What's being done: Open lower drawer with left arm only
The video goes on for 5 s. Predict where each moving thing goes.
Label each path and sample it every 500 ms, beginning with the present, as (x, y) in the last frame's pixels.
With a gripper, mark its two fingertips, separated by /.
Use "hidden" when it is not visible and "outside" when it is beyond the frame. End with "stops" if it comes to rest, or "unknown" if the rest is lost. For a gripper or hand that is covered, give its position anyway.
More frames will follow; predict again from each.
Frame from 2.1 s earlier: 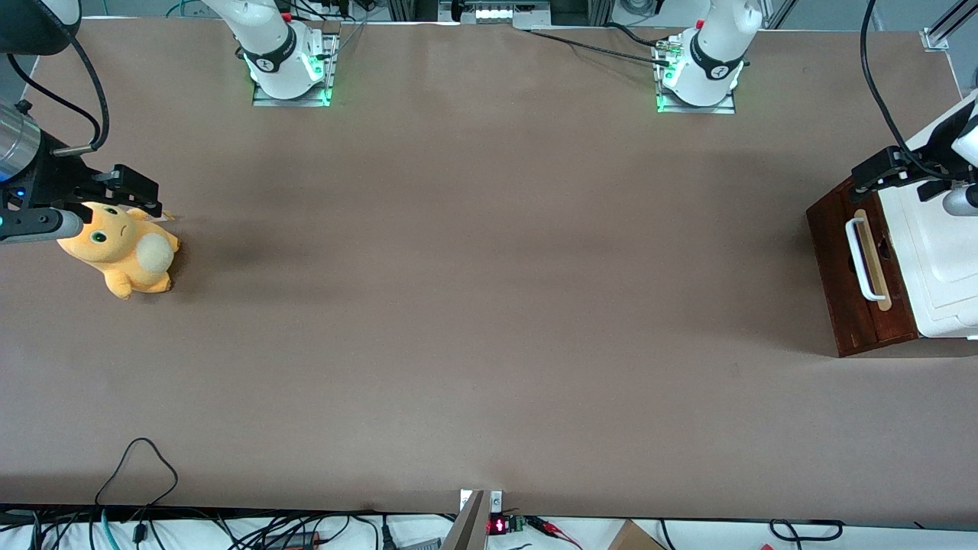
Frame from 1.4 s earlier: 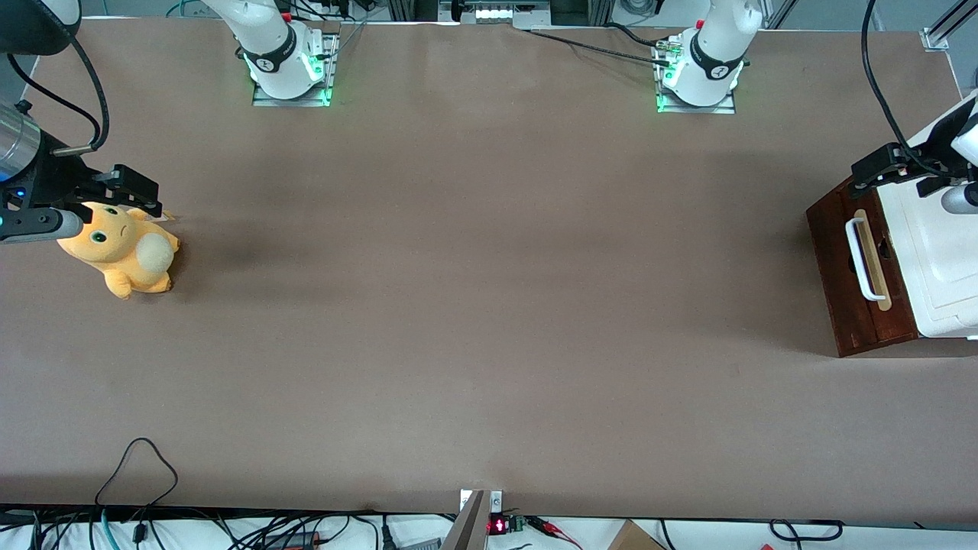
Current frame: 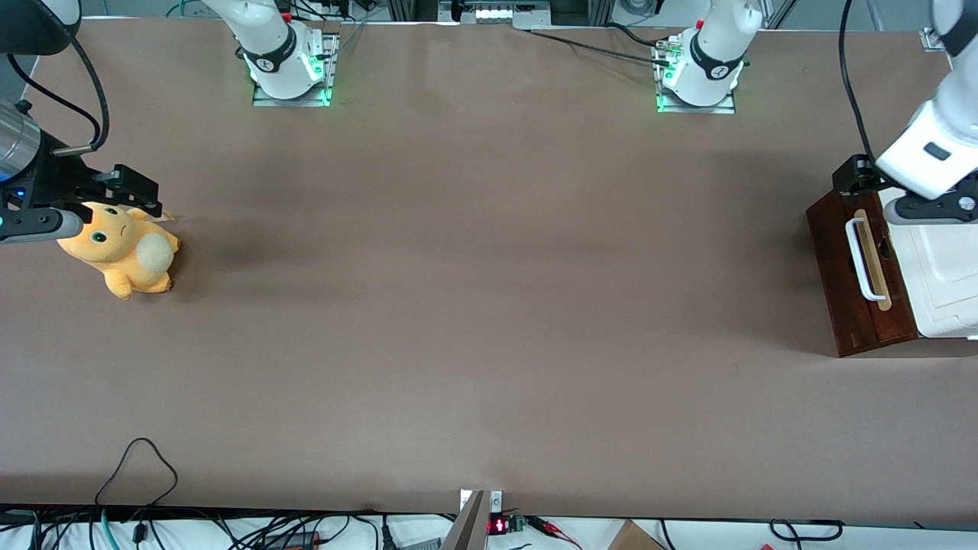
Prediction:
gripper: (848, 198)/(923, 195) (838, 217)/(907, 202) (813, 223)/(860, 200) (817, 236)/(850, 218) (831, 250)/(861, 234) (837, 256)/(866, 243) (848, 260)/(874, 248) (855, 259)/(875, 249) (861, 258)/(878, 250) stops

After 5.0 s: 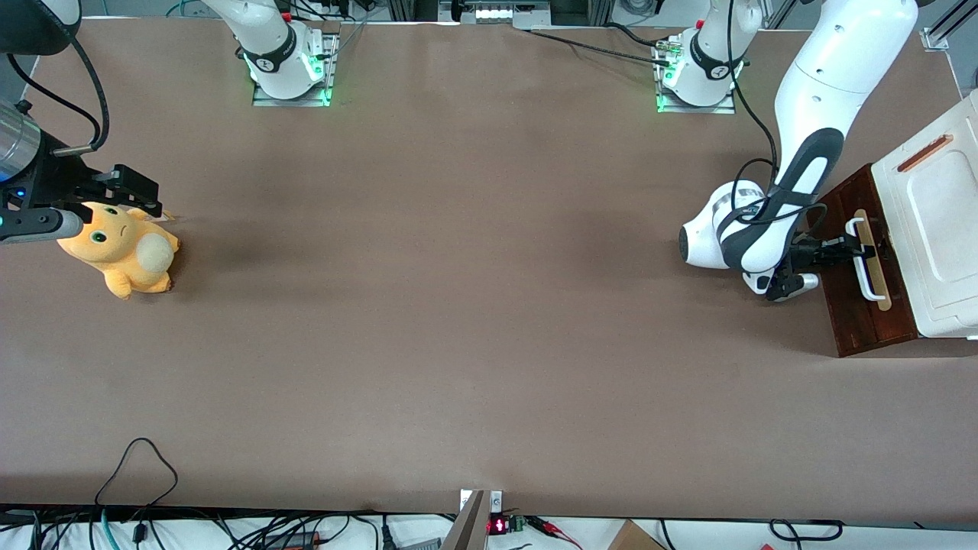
dark wooden drawer with white handle: (905, 258) (900, 259) (896, 259) (887, 260) (864, 261) (855, 261) stops
gripper: (867, 256)/(877, 251) (869, 255)/(875, 252) (868, 256)/(875, 253) (847, 259)/(853, 256) (821, 262)/(827, 259) (812, 262)/(818, 260) (812, 263)/(817, 260) (780, 280)/(796, 273) (762, 279)/(796, 263) (737, 267)/(787, 253) (747, 240)/(808, 232)

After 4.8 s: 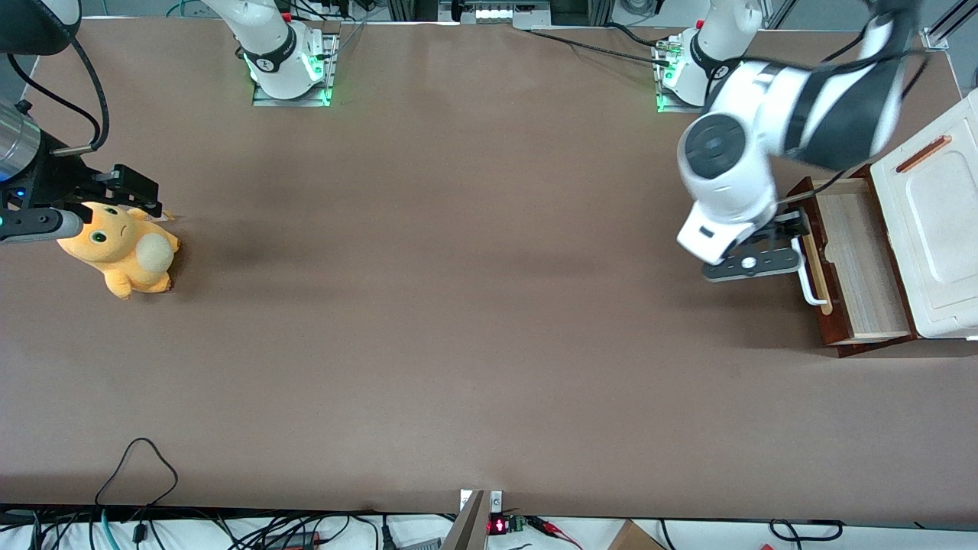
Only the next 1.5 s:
gripper: (729, 251)/(786, 241) (790, 230)/(849, 226) stops

